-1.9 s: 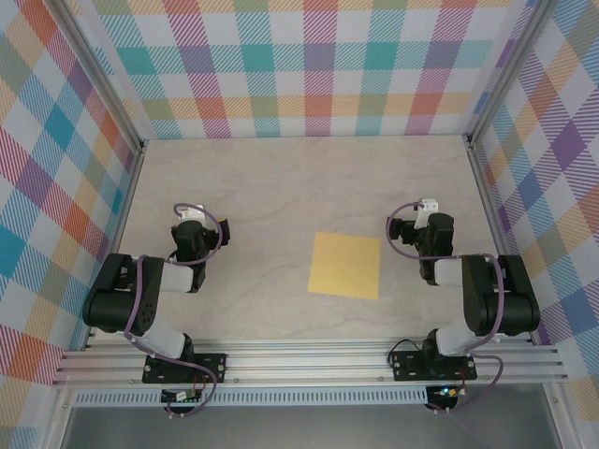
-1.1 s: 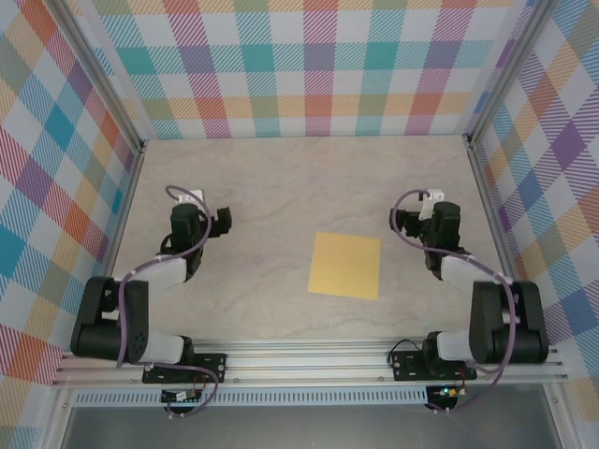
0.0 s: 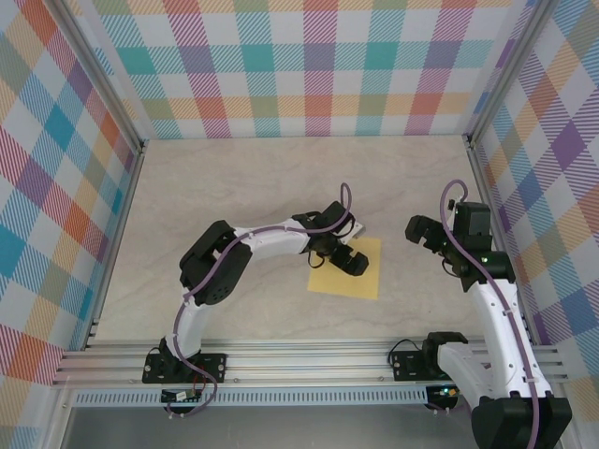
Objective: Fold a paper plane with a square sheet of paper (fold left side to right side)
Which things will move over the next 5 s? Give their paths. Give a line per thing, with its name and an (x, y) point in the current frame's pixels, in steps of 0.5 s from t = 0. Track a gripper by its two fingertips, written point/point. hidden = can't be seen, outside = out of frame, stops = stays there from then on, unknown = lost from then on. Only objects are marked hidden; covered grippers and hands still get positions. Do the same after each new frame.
yellow paper sheet: (344, 266) (322, 254) (313, 250) (313, 250) (313, 250) (311, 249) (310, 249) (308, 248) (315, 237) (314, 216) (311, 202)
robot's left gripper: (338, 252)/(362, 268) (313, 240)/(340, 254) (299, 238)/(327, 250) (283, 261)/(311, 266) (283, 260)/(312, 264) (283, 260)/(312, 264) (283, 260)/(311, 264) (262, 247)/(290, 245) (259, 241)/(284, 235) (271, 208)/(288, 208) (283, 190)/(292, 197)
robot's right gripper: (415, 225)/(447, 238) (411, 228)/(443, 241) (382, 234)/(410, 244) (331, 226)/(360, 228) (321, 234)/(346, 234) (317, 239)/(340, 239) (326, 242)/(336, 241) (328, 242)/(331, 243) (330, 231)/(332, 231) (331, 205)/(332, 204) (336, 201)/(335, 200)

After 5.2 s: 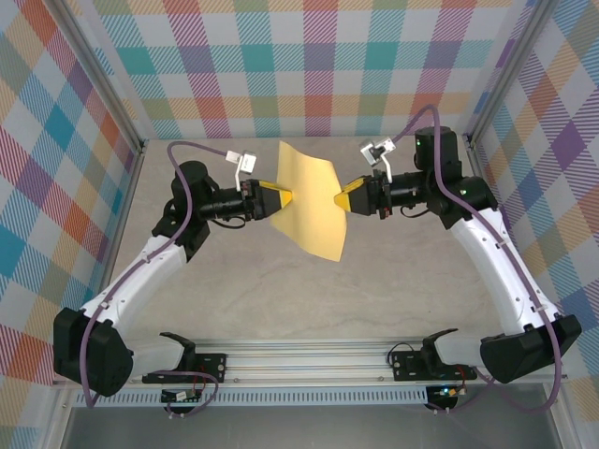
yellow paper sheet: (310, 202) (313, 203) (311, 241) (310, 246) (311, 248) (314, 248) (317, 247) (320, 246) stops
robot's left gripper: (288, 191)/(292, 196) (285, 207)/(285, 207) (286, 243)/(286, 243) (284, 249)/(284, 249) (297, 242)/(307, 238) (311, 247)/(322, 242) (315, 244)/(320, 241) (309, 244)/(318, 241) (305, 243)/(318, 240) (307, 247)/(318, 245) (307, 247)/(319, 246)
robot's right gripper: (336, 200)/(336, 199) (341, 195)/(344, 192) (346, 216)/(360, 216) (325, 247)/(331, 249) (326, 250)/(332, 252) (335, 233)/(344, 238) (320, 227)/(328, 233) (326, 236)/(326, 236) (332, 237)/(332, 237) (335, 238)/(341, 241) (354, 233)/(365, 237)

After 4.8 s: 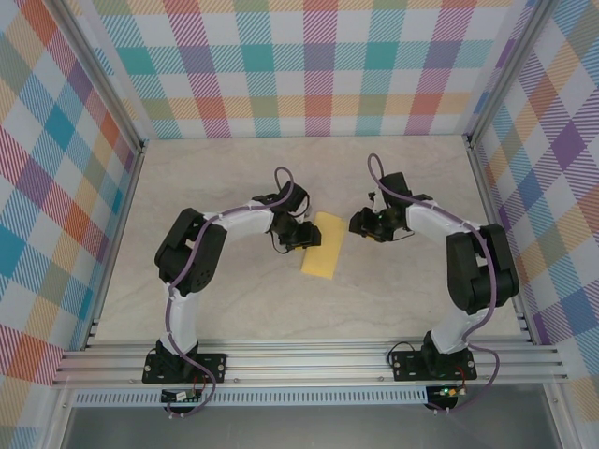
robot's right gripper: (351, 231)/(361, 235) (355, 234)/(365, 238) (352, 236)/(361, 239) (349, 237)/(356, 240) (348, 237)/(355, 241) (346, 239)/(353, 243) (345, 242)/(351, 244) (348, 234)/(354, 237) (338, 241)/(342, 243) (334, 242)/(337, 244) (334, 243)/(338, 244)

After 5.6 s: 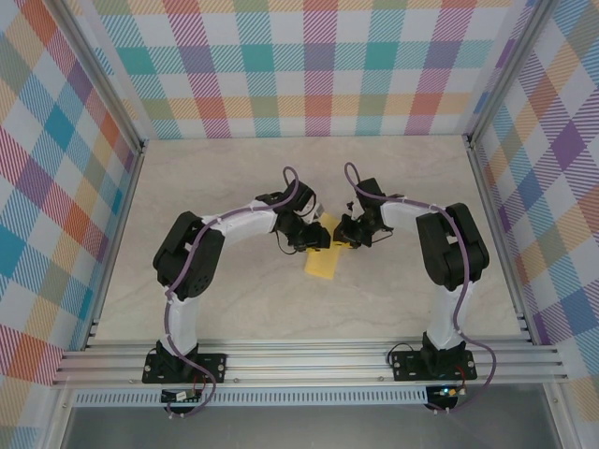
robot's left gripper: (320, 250)/(329, 248) (311, 259)/(318, 258) (297, 265)/(304, 264) (310, 263)/(317, 262) (304, 273)/(310, 272) (314, 253)/(321, 252) (316, 245)/(323, 243) (315, 245)/(321, 244) (315, 246)/(321, 244) (317, 240)/(324, 238) (320, 241)/(327, 238)
robot's right gripper: (334, 243)/(338, 244) (334, 243)/(338, 244) (333, 243)/(336, 245) (333, 243)/(336, 245) (333, 243)/(336, 245) (333, 243)/(336, 245) (333, 243)/(336, 245) (332, 241)/(336, 243) (327, 261)/(331, 263) stops

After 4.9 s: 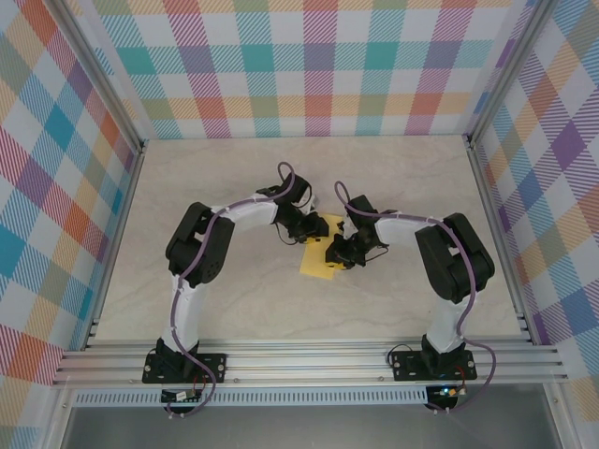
robot's left gripper: (319, 239)/(327, 237) (320, 237)/(327, 234) (320, 232)/(327, 229) (320, 223)/(327, 219) (323, 217)/(330, 213) (312, 205)/(319, 201) (287, 217)/(295, 212) (297, 248)/(304, 244) (301, 253)/(308, 250) (304, 258)/(309, 256) (307, 267)/(309, 266)
robot's right gripper: (327, 264)/(330, 266) (328, 265)/(331, 266) (328, 265)/(331, 266) (328, 265)/(331, 266) (328, 265)/(331, 266) (326, 264)/(330, 265) (338, 229)/(351, 233) (335, 241)/(347, 248) (334, 245)/(346, 252) stops

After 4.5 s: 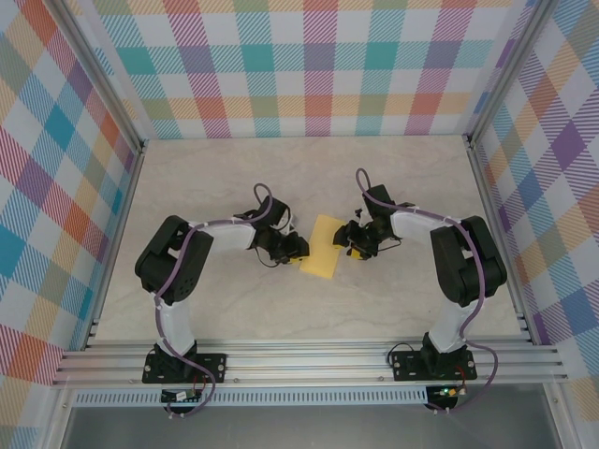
yellow paper sheet: (323, 247) (322, 242) (321, 222) (323, 213) (325, 236) stops
robot's left gripper: (304, 259)/(309, 257) (307, 267)/(309, 266) (313, 240)/(313, 240) (323, 220)/(323, 220) (318, 255)/(322, 251) (301, 250)/(316, 241) (308, 256)/(315, 252) (308, 257)/(314, 254) (307, 259)/(312, 257) (307, 259)/(312, 257) (299, 242)/(314, 240)
robot's right gripper: (335, 246)/(347, 253) (336, 249)/(348, 256) (348, 237)/(358, 244) (356, 227)/(366, 235) (356, 231)/(366, 239) (350, 239)/(360, 248) (341, 234)/(352, 242) (337, 236)/(349, 244) (332, 233)/(344, 240) (328, 233)/(338, 239) (329, 229)/(334, 232)

